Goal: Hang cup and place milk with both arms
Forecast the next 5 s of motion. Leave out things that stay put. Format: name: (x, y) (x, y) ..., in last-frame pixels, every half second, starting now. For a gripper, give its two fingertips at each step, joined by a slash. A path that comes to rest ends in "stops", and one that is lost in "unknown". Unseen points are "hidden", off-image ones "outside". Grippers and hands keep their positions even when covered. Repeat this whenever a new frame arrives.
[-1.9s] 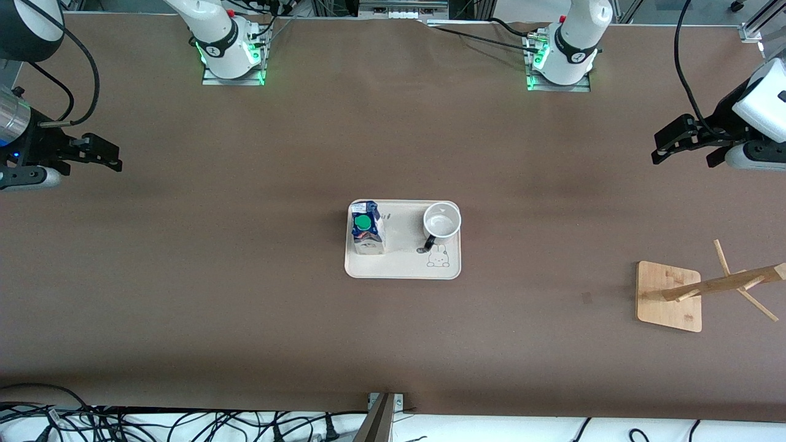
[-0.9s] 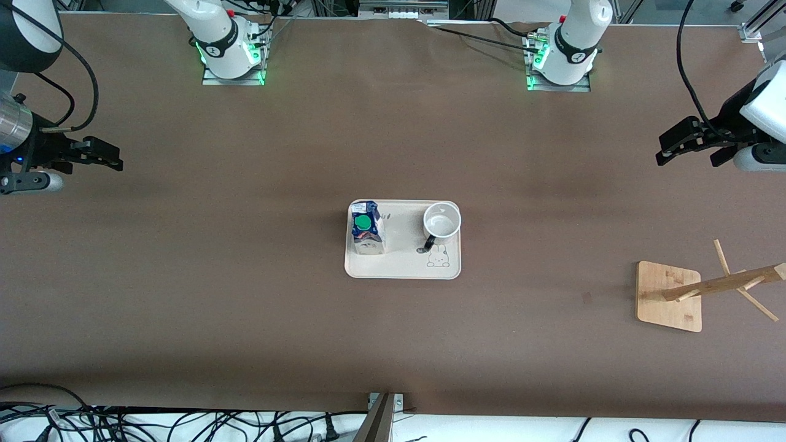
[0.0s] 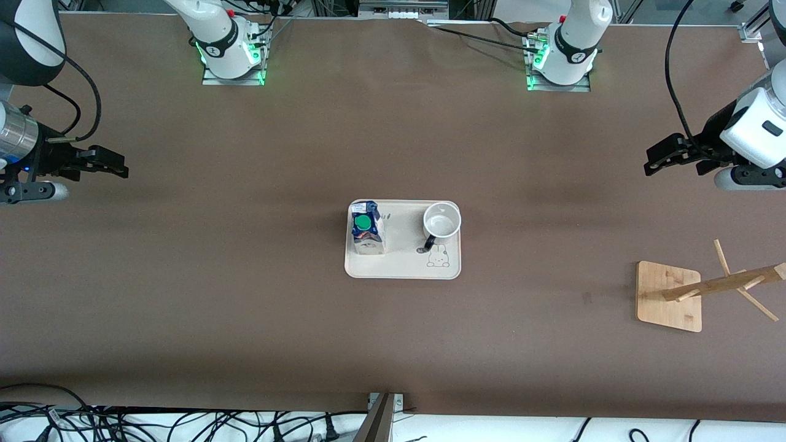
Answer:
blue and white milk carton: (367, 227) (367, 227) (367, 227) (367, 227) (367, 227) (367, 227) (367, 227) (367, 228) (365, 235) (320, 223) (225, 234)
robot's left gripper: (648, 171)/(696, 171) (643, 175)/(690, 175) (620, 185)/(665, 185) (608, 184)/(653, 184) (609, 184)/(653, 184) (608, 184)/(653, 184) (608, 184)/(653, 184) (608, 184)/(653, 184) (608, 181)/(652, 182) (578, 180)/(621, 184) (493, 178)/(531, 191)
robot's right gripper: (80, 176)/(124, 173) (130, 182)/(172, 174) (173, 197)/(209, 187) (234, 215)/(271, 211) (293, 219)/(330, 220) (335, 213)/(373, 215) (342, 217)/(379, 219) (351, 226)/(380, 227) (361, 226)/(373, 227) (318, 206)/(330, 206) (201, 231)/(213, 231)

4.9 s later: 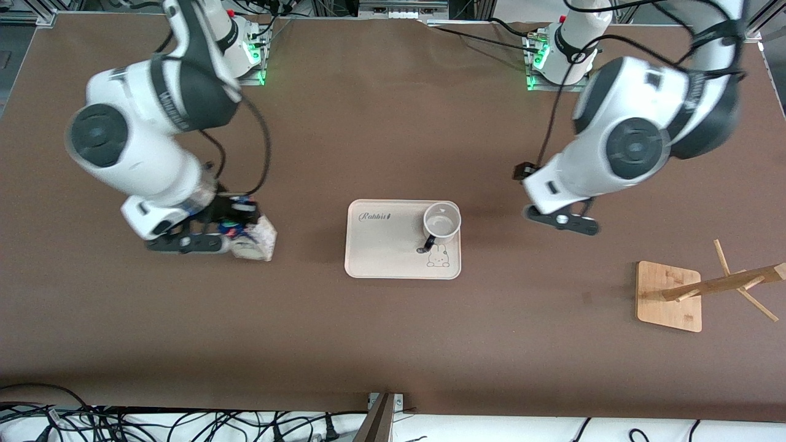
blue and white milk carton: (248, 233) (168, 237) (176, 236) stops
white smiley mug: (441, 223) (441, 223) (441, 223) (441, 223) (441, 223) (441, 223) (440, 226) (440, 228) (449, 237) (498, 263) (574, 274)
robot's left gripper: (521, 180)/(562, 190) (448, 180)/(483, 197) (415, 187)/(446, 205) (411, 192)/(441, 210) (413, 205)/(442, 222) (412, 207)/(441, 223) (416, 216)/(438, 229) (426, 223)/(428, 224) (423, 226)/(425, 227) (479, 255)/(481, 255) (569, 268)/(572, 268)
robot's right gripper: (234, 224)/(246, 224) (152, 235)/(164, 234) (162, 234)/(172, 233) (153, 234)/(179, 231) (110, 222)/(148, 216) (71, 195)/(116, 187) (76, 184)/(122, 174) (80, 168)/(128, 164) (61, 157)/(105, 156) (66, 162)/(112, 160) (67, 164)/(112, 162)

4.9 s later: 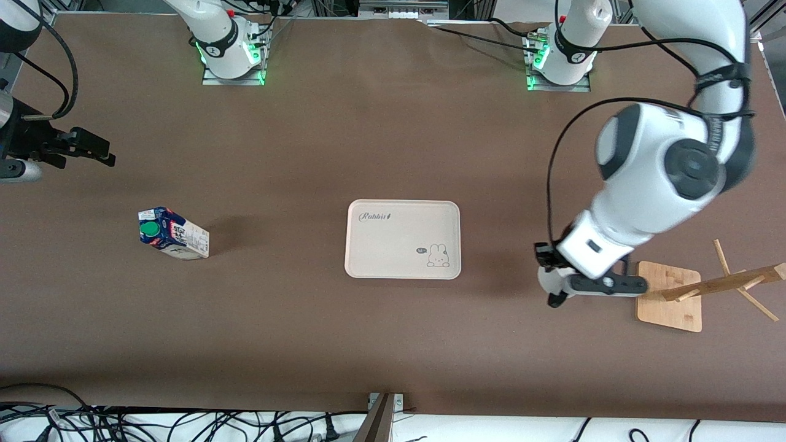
white smiley mug: (561, 277) (607, 267) (653, 256) (699, 246) (712, 251) (725, 256) (734, 274) (739, 303) (731, 294) (722, 285) (725, 290)
robot's left gripper: (544, 268)/(547, 268) (623, 261)/(625, 260) (677, 253)/(678, 252) (703, 252)/(703, 251) (726, 273)/(726, 272) (733, 270)/(733, 269) (744, 261)/(744, 259) (740, 247)/(751, 243) (700, 219)/(737, 217) (664, 202)/(710, 205) (655, 197)/(702, 200)

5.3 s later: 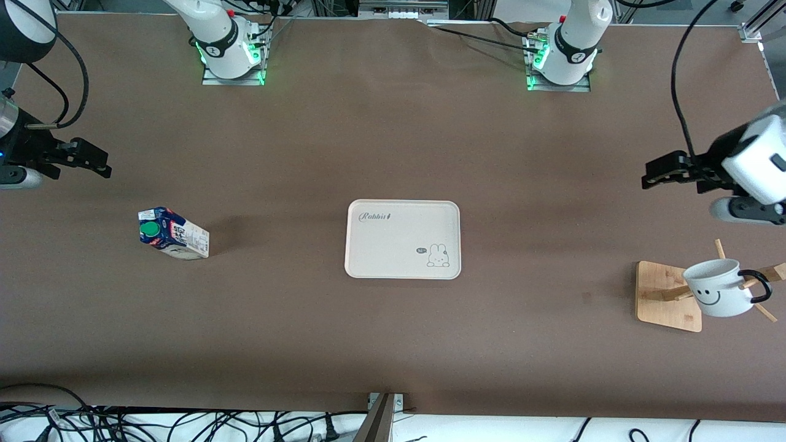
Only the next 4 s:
robot's left gripper: (646, 184)/(696, 188) (630, 169)/(684, 173) (652, 156)/(704, 157) (648, 158)/(698, 160) (650, 158)/(699, 157) (659, 163)/(707, 156) (673, 166)/(722, 164) stops

